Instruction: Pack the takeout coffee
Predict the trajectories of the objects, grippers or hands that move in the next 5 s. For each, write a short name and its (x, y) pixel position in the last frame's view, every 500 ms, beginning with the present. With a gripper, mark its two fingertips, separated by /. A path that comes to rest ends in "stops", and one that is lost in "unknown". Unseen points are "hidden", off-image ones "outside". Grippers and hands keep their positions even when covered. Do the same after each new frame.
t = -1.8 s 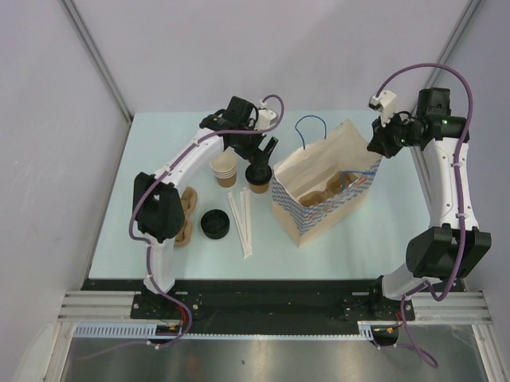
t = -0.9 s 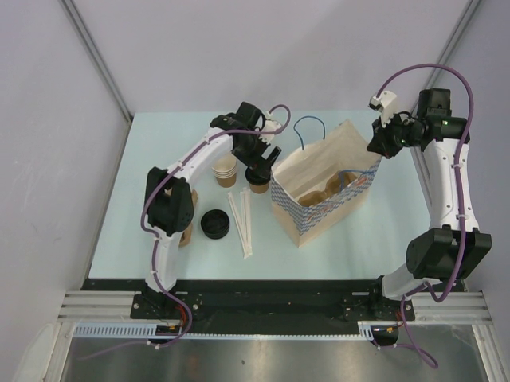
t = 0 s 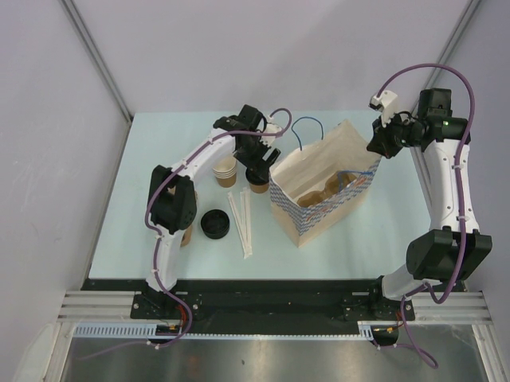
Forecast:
checkered paper bag: (321, 185) (314, 189) (307, 194) (304, 198) (302, 203) (303, 209) (305, 213) (305, 213) (299, 202) (296, 202) (293, 209)
coffee cup with black lid: (258, 180) (258, 142) (264, 116) (292, 136) (307, 170) (295, 195) (292, 199) (291, 201) (284, 202) hidden hidden
brown pulp cup carrier: (324, 193) (319, 196) (314, 199) (310, 204) (308, 208) (307, 216) (306, 222) (306, 222) (303, 217) stops
robot's left gripper: (252, 167)/(267, 179) (252, 150)/(268, 162) (244, 100)/(260, 119) (292, 139)/(297, 167) (300, 163)/(308, 188) (288, 180)/(296, 202) (286, 184)/(291, 207) (285, 185)/(289, 209) (280, 186)/(285, 210) (275, 193)/(278, 218) (274, 203)/(276, 228)
robot's right gripper: (368, 148)/(368, 148) (365, 150)/(365, 150) (357, 157)/(357, 157) (355, 165)/(355, 165) (354, 171)/(354, 171) (361, 191)/(365, 188) (345, 177)/(357, 158) (312, 174)/(316, 153) (308, 158)/(308, 158) (305, 166)/(305, 166) (308, 176)/(308, 176)

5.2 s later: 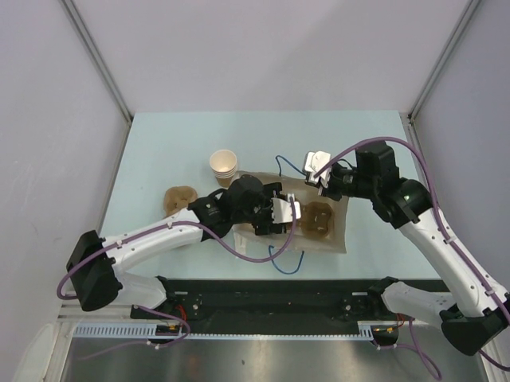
checkered paper bag: (292, 213) (291, 213) (291, 212) (290, 211) (289, 208) (288, 209) (288, 207) (289, 200) (293, 190) stops
brown pulp cup carrier: (300, 218) (300, 217) (300, 216) (299, 215) (298, 214) (298, 214) (298, 213) (297, 211) (298, 207) hidden hidden
robot's left gripper: (277, 197)/(280, 223) (279, 201)/(281, 226) (279, 197)/(281, 222) (281, 197)/(282, 222) (281, 195)/(281, 220) (273, 195)/(274, 220) (274, 196)/(276, 221) (281, 193)/(281, 217) (284, 187)/(285, 210) (288, 187)/(289, 209) (294, 188)/(295, 210)
robot's right gripper: (306, 181)/(306, 181) (305, 181)/(305, 181) (304, 183)/(304, 183) (304, 184)/(304, 184) (305, 184)/(305, 184) (305, 184)/(305, 184) (304, 184)/(304, 184) (305, 176)/(305, 176) (311, 162)/(311, 162) (313, 161)/(313, 161) (315, 159)/(315, 159)

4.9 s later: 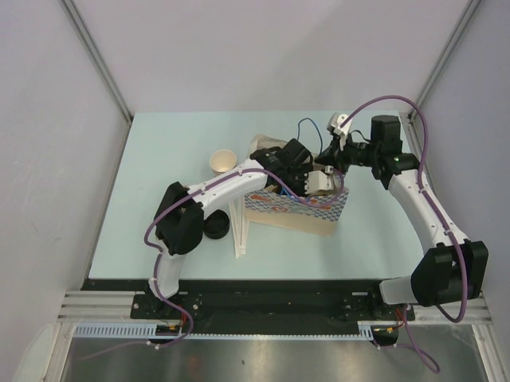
checkered paper bag: (295, 189) (295, 189) (295, 189) (295, 190) (293, 193) (292, 178) (312, 155) (320, 147) (306, 154) (302, 157) (301, 158)
coffee cup with black lid: hidden hidden hidden hidden hidden (288, 180) hidden hidden hidden hidden (293, 166)
robot's left gripper: (294, 187)/(294, 209) (297, 189)/(297, 210) (291, 186)/(293, 211) (289, 183)/(292, 207) (288, 163)/(293, 189) (276, 128)/(288, 153) (241, 109)/(262, 125) (227, 123)/(249, 137) (225, 152)/(245, 164) (222, 175)/(240, 186) (238, 201)/(249, 208)
robot's right gripper: (315, 160)/(315, 160) (315, 159)/(315, 159) (315, 159)/(315, 159) (315, 159)/(315, 159) (315, 158)/(315, 158) (324, 152)/(324, 152) (344, 145)/(344, 145) (350, 143)/(350, 143) (338, 137)/(338, 137) (331, 133)/(338, 128) (322, 131)/(341, 118)

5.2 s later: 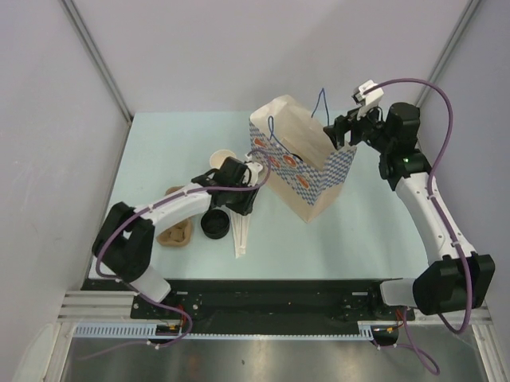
white wrapped straw: (248, 221) (248, 221) (248, 222) (252, 224) (264, 189) (281, 153) (295, 139) (297, 133) (305, 114) (319, 87) (306, 133)
robot's left gripper: (244, 206)/(251, 211) (250, 201)/(255, 204) (252, 204)/(254, 205) (268, 208)/(268, 208) (274, 186)/(274, 186) (294, 130)/(294, 130) (307, 121)/(307, 121) (307, 117)/(307, 117) (276, 97)/(304, 125) (221, 90)/(252, 110) (210, 119)/(237, 132)
robot's right gripper: (325, 128)/(347, 113) (333, 126)/(359, 111) (341, 129)/(368, 115) (340, 131)/(369, 115) (339, 127)/(366, 108) (331, 110)/(347, 91) (312, 114)/(320, 99) (309, 105)/(309, 105) (331, 80)/(331, 80) (329, 58)/(329, 58) (299, 109)/(299, 109)

